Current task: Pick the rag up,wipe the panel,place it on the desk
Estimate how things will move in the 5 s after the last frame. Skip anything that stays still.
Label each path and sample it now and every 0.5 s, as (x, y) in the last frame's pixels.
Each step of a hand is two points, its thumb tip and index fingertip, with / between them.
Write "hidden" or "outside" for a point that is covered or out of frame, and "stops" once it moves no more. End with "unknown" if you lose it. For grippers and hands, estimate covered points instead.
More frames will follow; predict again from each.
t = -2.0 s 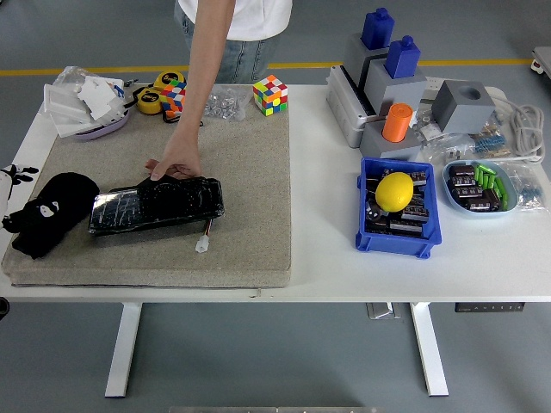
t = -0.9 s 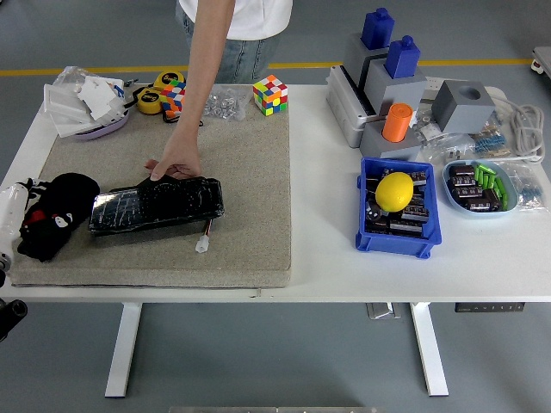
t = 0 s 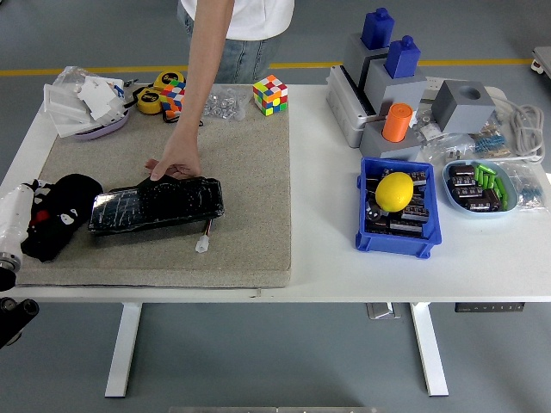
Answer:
black rag with red patch: (59, 215) (59, 213) (53, 209) (48, 200) (55, 189) (72, 200) (92, 201) (114, 204) (140, 204) (167, 204) (184, 202)
left robot hand: (85, 213)/(58, 188) (84, 207)/(55, 187) (78, 201)/(48, 182) (71, 190)/(41, 172) (79, 180)/(48, 160) (96, 191)/(65, 169) (115, 194)/(85, 170) (138, 197)/(109, 172) (165, 197)/(139, 171) (193, 199)/(170, 170) (209, 197)/(187, 170)

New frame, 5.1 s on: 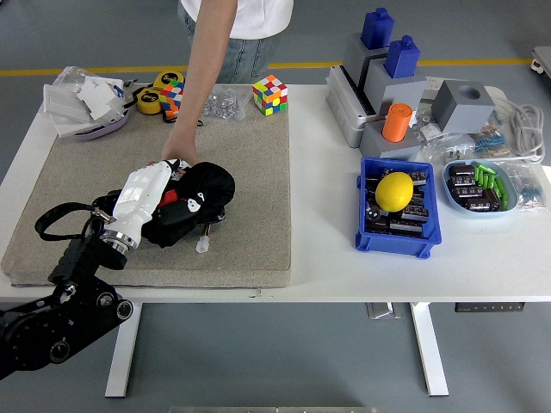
black rag with red patch: (187, 202) (168, 203) (134, 201) (110, 199) (86, 202) (98, 202) (134, 200) (164, 200) (174, 200) (148, 202) (113, 202)
left robot hand: (212, 197)/(190, 170) (193, 197)/(170, 171) (158, 195)/(133, 169) (134, 192)/(107, 167) (110, 194)/(82, 169) (122, 194)/(95, 169) (160, 194)/(135, 168) (190, 195)/(168, 167) (199, 195)/(179, 167) (174, 196)/(151, 169) (138, 195)/(111, 169)

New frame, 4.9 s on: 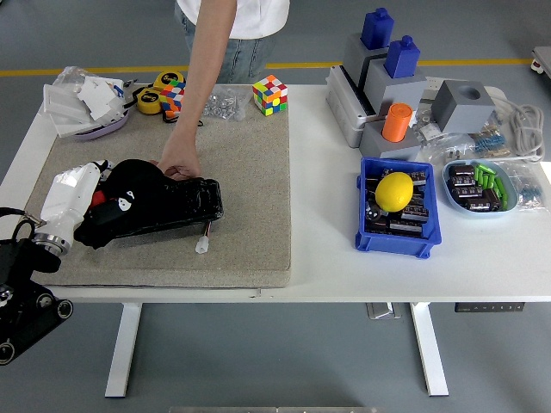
black rag with red patch: (118, 202) (96, 202) (109, 204) (144, 201) (169, 203) (177, 204) (156, 205) (127, 210) (99, 212) (79, 212) (53, 215)
left robot hand: (142, 195)/(116, 169) (120, 195)/(91, 169) (133, 197)/(105, 171) (168, 195)/(144, 168) (193, 199)/(172, 170) (201, 200)/(181, 171) (180, 200)/(157, 172) (151, 204)/(124, 177) (122, 206)/(94, 180) (102, 205)/(73, 179) (76, 208)/(46, 181)

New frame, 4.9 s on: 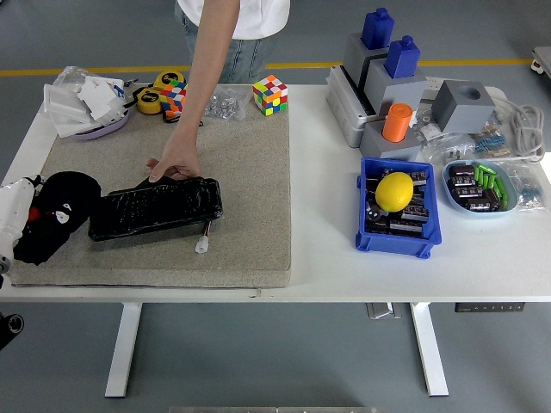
black rag with red patch: (55, 215) (43, 213) (35, 215) (36, 218) (39, 220) stops
left robot hand: (79, 208)/(49, 182) (65, 205)/(34, 181) (56, 206)/(22, 183) (55, 206)/(23, 182) (55, 201)/(26, 177) (56, 179)/(24, 159) (57, 142)/(25, 125) (51, 132)/(19, 114) (55, 137)/(23, 114) (39, 125)/(15, 108) (18, 124)/(9, 120)

